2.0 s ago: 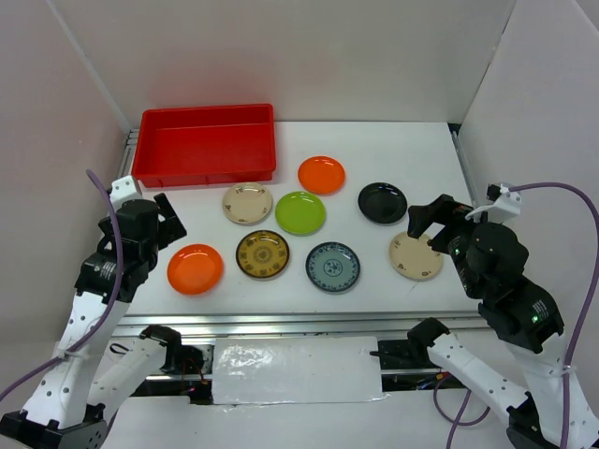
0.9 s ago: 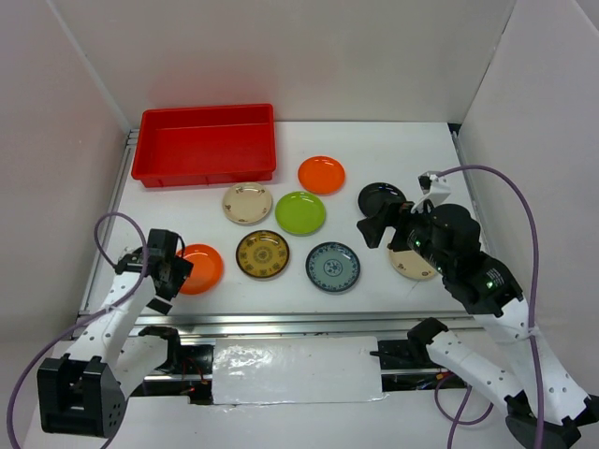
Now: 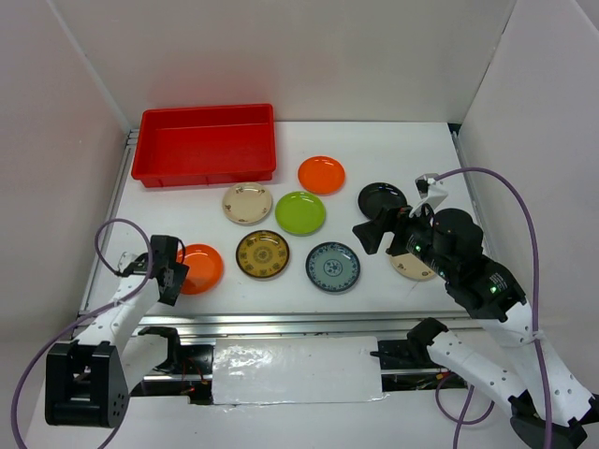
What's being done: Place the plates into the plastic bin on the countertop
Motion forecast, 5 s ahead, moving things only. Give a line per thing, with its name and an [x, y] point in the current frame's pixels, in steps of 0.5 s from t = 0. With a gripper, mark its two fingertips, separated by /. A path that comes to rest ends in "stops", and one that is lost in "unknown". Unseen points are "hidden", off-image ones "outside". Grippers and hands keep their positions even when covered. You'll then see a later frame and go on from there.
orange plate: [196, 268] [186, 262] [163, 215] [193, 147] [213, 142] [212, 147] stops
cream floral plate: [247, 203] [247, 203] [247, 203] [247, 203] [247, 203] [247, 203] [247, 203] [247, 203] [248, 202] [237, 199] [206, 146]
robot's left gripper: [174, 296]/[181, 276] [167, 284]/[168, 281] [143, 232]/[144, 230] [175, 130]/[175, 129] [193, 150]/[194, 147] [173, 147]/[190, 127] [202, 209]/[227, 195] [213, 222]/[236, 209] [225, 207]/[225, 207] [212, 198]/[212, 198] [179, 142]/[179, 142]
robot's right gripper: [354, 226]/[384, 222] [355, 225]/[386, 222] [354, 225]/[385, 221] [354, 220]/[384, 218] [350, 221]/[380, 218] [345, 219]/[374, 216] [339, 219]/[368, 216] [334, 223]/[362, 219] [333, 223]/[361, 219] [332, 224]/[360, 220] [329, 221]/[356, 218]

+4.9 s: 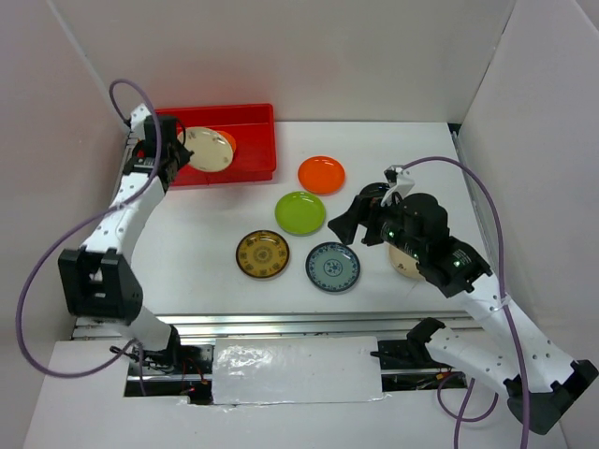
cream floral plate: [205, 150] [210, 133] [211, 142] [212, 149] stops
yellow patterned plate: [262, 254] [262, 254] [262, 254] [262, 254] [262, 254] [262, 254] [260, 253] [242, 239] [218, 194] [213, 151] [213, 138]
robot's left gripper: [181, 154]/[181, 154] [188, 137]/[188, 137] [184, 161]/[198, 146] [214, 193]/[240, 179] [216, 260]/[242, 251] [225, 257]/[241, 252] [234, 255]/[235, 254] [213, 246]/[214, 245] [189, 204]/[191, 203] [186, 139]/[187, 138] [191, 146]/[192, 145]
robot's right gripper: [330, 222]/[358, 218] [327, 222]/[354, 219] [323, 222]/[351, 219] [323, 215]/[351, 217] [322, 218]/[349, 221] [323, 219]/[349, 222] [323, 220]/[349, 222] [323, 221]/[349, 223] [323, 220]/[349, 223] [318, 219]/[343, 223] [315, 215]/[340, 218]

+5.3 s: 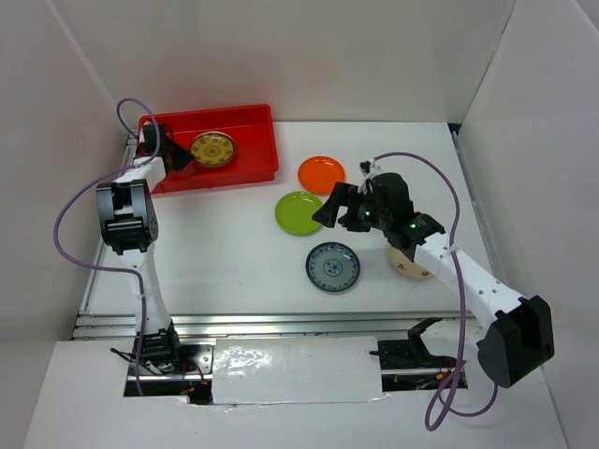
blue patterned plate: [333, 267] [333, 267] [330, 267] [323, 267] [315, 266] [306, 262] [295, 234] [261, 178] [215, 144] [211, 148] [212, 148]
robot's left gripper: [190, 158]/[192, 155] [181, 121]/[202, 101] [210, 192]/[238, 179] [216, 220]/[244, 210] [245, 252]/[268, 244] [266, 256]/[284, 250] [283, 251]/[283, 251] [238, 172]/[238, 172] [194, 155]/[194, 155] [176, 157]/[191, 136] [183, 175]/[207, 156]
robot's right gripper: [314, 216]/[339, 219] [336, 210]/[362, 223] [348, 250]/[369, 266] [346, 264]/[347, 265] [340, 266]/[341, 266] [332, 258]/[333, 258] [331, 255]/[332, 256] [334, 226]/[355, 237] [335, 232]/[357, 241] [332, 231]/[355, 242] [314, 207]/[330, 218]

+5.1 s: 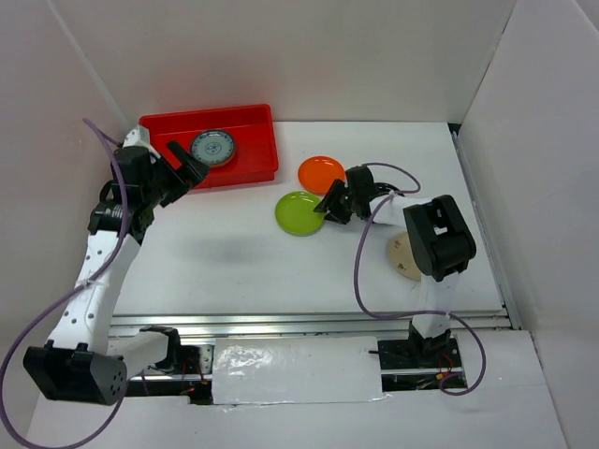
green plate: [300, 213] [281, 213] [268, 221] [247, 192] [222, 153] [212, 144] stops
cream floral plate: [416, 255] [416, 255] [416, 255] [416, 255] [416, 255] [416, 255] [416, 255] [415, 254] [415, 249] [396, 235] [328, 224]
robot's left gripper: [183, 185]/[207, 167] [201, 218]/[226, 206] [234, 221]/[250, 214] [243, 212]/[243, 212] [192, 136]/[192, 136] [186, 155]/[202, 136] [212, 157]/[237, 141] [222, 203]/[250, 193] [226, 203]/[252, 193] [258, 199]/[280, 194] [291, 213]/[311, 211]
robot's right gripper: [315, 210]/[326, 217] [312, 222]/[312, 222] [296, 223]/[296, 223] [289, 221]/[311, 229] [332, 227]/[352, 234] [352, 224]/[373, 232] [408, 247]/[421, 275] [416, 261]/[423, 287] [417, 271]/[417, 272] [418, 253]/[418, 253] [350, 232]/[350, 232]

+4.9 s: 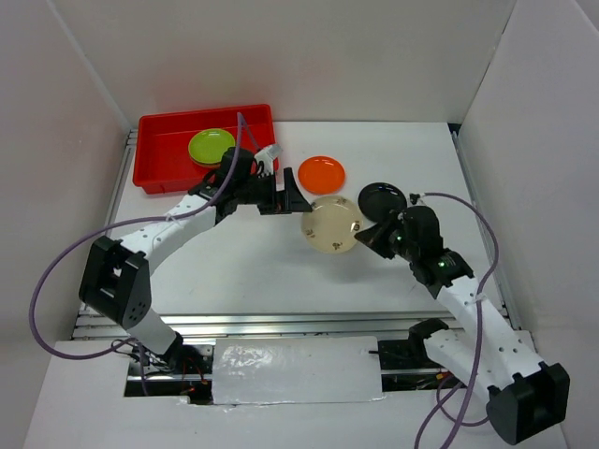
cream floral plate: [332, 224] [311, 217] [218, 129] [209, 134] [205, 146] stops
black plate: [382, 203] [382, 203] [382, 203] [382, 203] [382, 203] [382, 203] [381, 202] [358, 195] [325, 189] [280, 171] [206, 136]
robot's left gripper: [291, 211]/[310, 208] [298, 206]/[298, 206] [198, 129]/[198, 129] [184, 132]/[187, 129] [177, 130]/[194, 109] [202, 155]/[228, 141] [205, 175]/[234, 166] [258, 187]/[281, 182] [295, 189]/[304, 188] [264, 165]/[264, 165] [190, 140]/[190, 140]
robot's right gripper: [358, 235]/[358, 235] [329, 225]/[350, 238] [353, 221]/[373, 235] [354, 220]/[373, 233] [369, 205]/[388, 224] [387, 207]/[402, 226] [397, 217]/[399, 219] [379, 203]/[379, 203] [347, 199]/[347, 199] [345, 200]/[364, 215] [346, 210]/[365, 224]

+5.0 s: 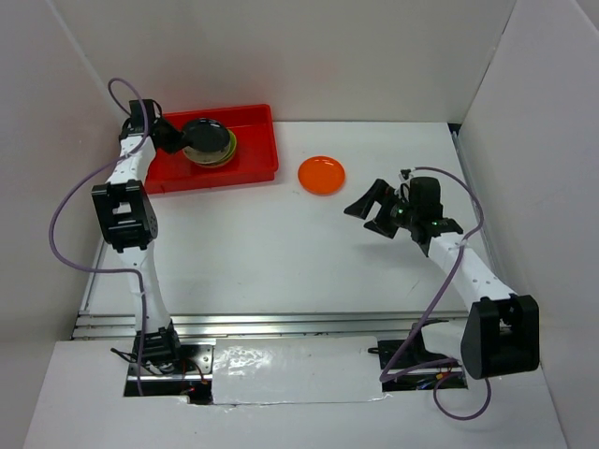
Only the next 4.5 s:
orange plate: [321, 175] [321, 175] [321, 175] [321, 176] [319, 182] [307, 194] [297, 198] [276, 183] [205, 132] [207, 140]
robot's left gripper: [190, 141]/[190, 141] [183, 151]/[194, 134] [175, 146]/[198, 126] [177, 177]/[203, 160] [216, 193]/[239, 181] [271, 185]/[294, 179] [275, 190]/[280, 189] [263, 182]/[263, 182] [186, 137]/[186, 137] [178, 152]/[194, 131]
robot's right gripper: [346, 210]/[365, 224] [342, 208]/[361, 222] [336, 177]/[355, 193] [336, 180]/[344, 186] [347, 197]/[347, 197] [331, 206]/[331, 206] [322, 204]/[322, 204] [320, 192]/[340, 203] [337, 199]/[357, 210] [335, 203]/[355, 214]

